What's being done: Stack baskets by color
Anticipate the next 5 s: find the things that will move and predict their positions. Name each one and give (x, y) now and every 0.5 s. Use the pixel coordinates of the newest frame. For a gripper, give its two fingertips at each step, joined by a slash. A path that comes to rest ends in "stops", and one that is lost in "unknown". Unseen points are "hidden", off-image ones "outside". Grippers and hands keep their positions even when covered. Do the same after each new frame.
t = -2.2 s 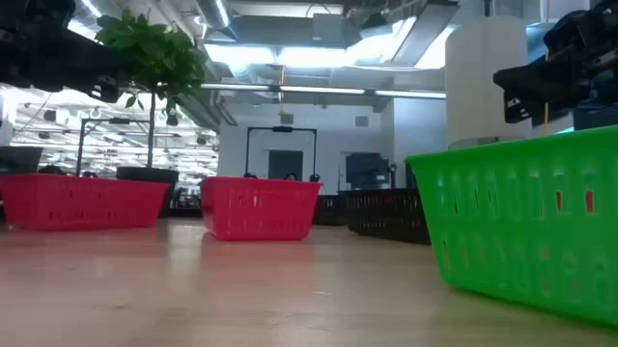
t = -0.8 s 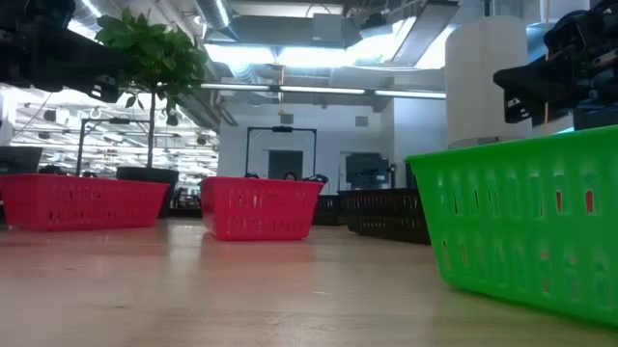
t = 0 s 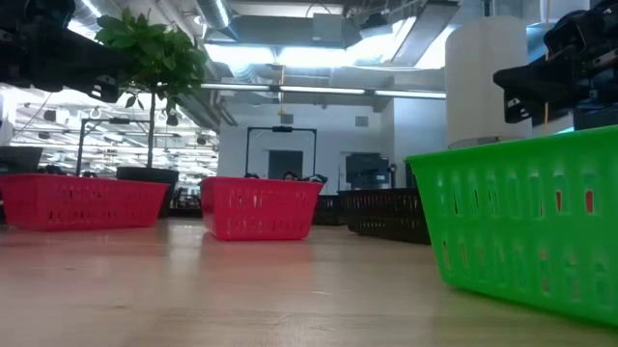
black slotted plastic basket: (396, 216) (396, 216) (396, 216) (396, 216) (396, 216) (396, 216) (396, 216) (396, 216) (396, 216) (393, 214) (369, 171)
robot's left gripper: (123, 63)/(123, 63) (123, 63)/(123, 63) (123, 63)/(123, 63) (141, 36)/(141, 36) (155, 36)/(155, 36) (153, 31)/(153, 31) stops
robot's right gripper: (495, 77)/(494, 78) (491, 74)/(489, 75) (485, 76)/(485, 77) (481, 58)/(481, 58) (459, 63)/(459, 65) (440, 77)/(448, 90) (430, 128)/(442, 137) (425, 165)/(438, 172) (427, 195)/(439, 200) (424, 224)/(427, 224) (369, 180)/(369, 180)

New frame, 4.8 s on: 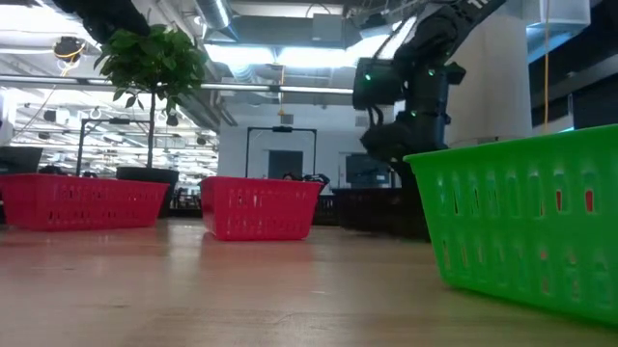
black slotted plastic basket: (390, 213) (337, 108) (336, 111) (318, 131) (320, 114) (316, 115) (315, 143) (313, 170) (313, 182) (313, 185) (315, 189)
robot's left gripper: (150, 30)/(150, 30) (150, 30)/(150, 30) (150, 30)/(150, 30) (150, 30)/(150, 30) (154, 32)/(154, 32) (163, 45)/(163, 45) (167, 52)/(167, 52) stops
robot's right gripper: (407, 214)/(407, 214) (332, 119)/(332, 119) (325, 107)/(325, 107) (311, 124)/(311, 124) (332, 125)/(332, 125) (335, 127)/(335, 127) (338, 146)/(338, 146) (340, 184)/(340, 184) (342, 190)/(342, 190) stops

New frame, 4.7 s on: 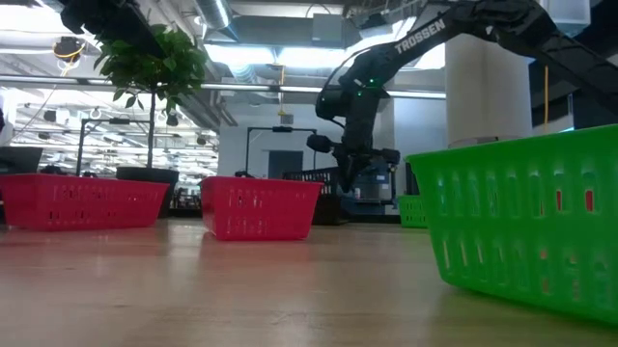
black slotted plastic basket: (313, 186) (317, 190) (321, 195) (324, 199) (323, 199) (321, 199) (320, 205) stops
robot's left gripper: (167, 53)/(167, 53) (167, 53)/(167, 53) (167, 53)/(167, 53) (167, 53)/(167, 53) (167, 53)/(167, 53) (167, 53)/(167, 53) (167, 54)/(167, 54) (167, 53)/(167, 53) (135, 62)/(135, 62) (67, 38)/(67, 38) outside
robot's right gripper: (342, 190)/(345, 191) (343, 179)/(346, 180) (347, 180)/(350, 180) (342, 179)/(346, 179) (340, 178)/(345, 179) (339, 178)/(344, 179) (334, 164)/(339, 165) (295, 130)/(300, 132) (251, 5)/(254, 12) outside outside

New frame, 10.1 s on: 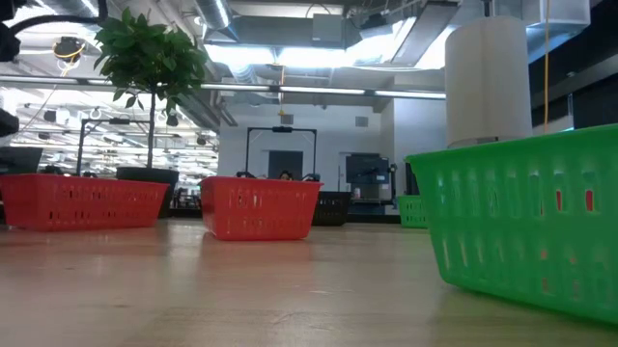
black slotted plastic basket: hidden hidden hidden (60, 2) (185, 10) (253, 58) (311, 104) (325, 142) (322, 168) (322, 185) (322, 196)
robot's left gripper: outside outside outside (50, 8)/(50, 8) (215, 29)/(215, 29) (278, 73)/(278, 73) (318, 95)/(318, 95) (327, 142)/(327, 142) (322, 156)/(322, 156) (319, 158)/(319, 158) (320, 122)/(320, 122)

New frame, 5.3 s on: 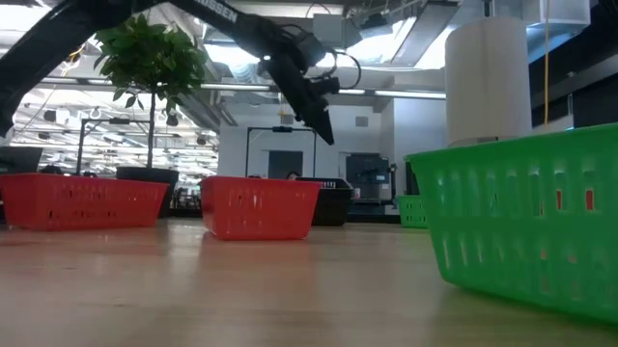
robot's left gripper: (330, 137)/(330, 137) (326, 172)/(326, 172) (326, 138)/(326, 138) (298, 61)/(298, 61) (249, 4)/(249, 4) outside outside outside outside stops
robot's right gripper: outside outside outside outside outside outside outside outside outside/(450, 13) (501, 93)/(445, 118) (485, 222)/(433, 220)

